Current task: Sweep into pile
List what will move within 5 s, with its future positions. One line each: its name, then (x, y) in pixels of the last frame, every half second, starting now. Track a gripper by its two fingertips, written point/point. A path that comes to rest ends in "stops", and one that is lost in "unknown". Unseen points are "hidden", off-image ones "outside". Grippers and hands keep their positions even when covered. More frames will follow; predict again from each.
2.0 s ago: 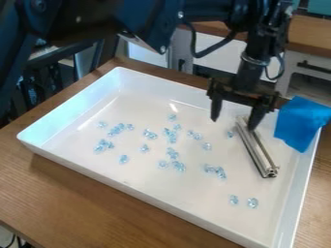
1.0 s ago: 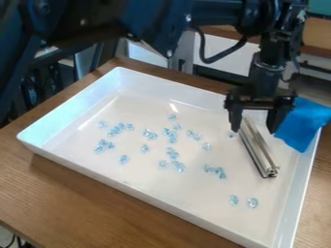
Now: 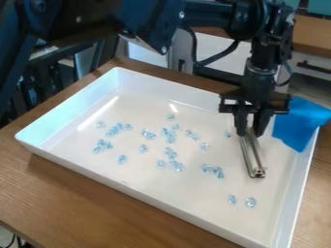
silver metal bar: (251, 148) (200, 137) (158, 130) (123, 128) (97, 129) (136, 118) (218, 137) (261, 157) (263, 173) (250, 183) (211, 177)
blue crystal beads: (163, 148) (157, 147) (148, 146) (133, 148) (110, 149) (100, 150) (100, 150) (100, 150) (100, 150) (100, 150) (96, 150)
black robot gripper: (242, 135)/(258, 136) (190, 127)/(206, 126) (147, 122)/(163, 120) (113, 121)/(129, 118) (84, 122)/(101, 118) (121, 111)/(138, 106) (203, 124)/(220, 121) (247, 140)/(265, 139) (250, 154)/(269, 156) (238, 165)/(257, 167) (202, 159)/(220, 163)

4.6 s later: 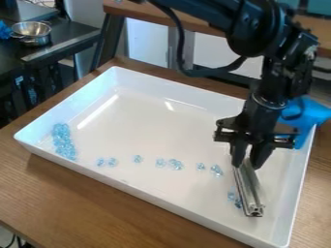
silver metal bar: (248, 184) (202, 174) (157, 159) (120, 146) (106, 136) (112, 124) (143, 112) (139, 130) (135, 149) (114, 148) (99, 139)
blue crystal beads: (100, 150) (95, 149) (87, 148) (77, 146) (73, 144) (73, 143) (73, 143) (73, 143) (73, 143) (73, 143) (70, 142)
black robot gripper: (236, 166)/(255, 169) (193, 156)/(211, 160) (152, 143)/(169, 149) (118, 130)/(134, 136) (101, 121)/(117, 126) (106, 109)/(123, 113) (137, 101)/(155, 103) (134, 118)/(151, 121) (130, 135)/(146, 139) (109, 134)/(125, 139) (93, 127)/(109, 131)

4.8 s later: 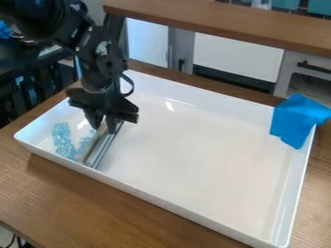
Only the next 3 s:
silver metal bar: (102, 142) (93, 134) (97, 125) (165, 104) (212, 117) (225, 135) (222, 147)
black robot gripper: (96, 129)/(112, 134) (87, 123)/(104, 127) (90, 116)/(107, 119) (154, 97)/(171, 96) (201, 108)/(218, 108) (214, 126)/(231, 125) (208, 128)/(231, 128)

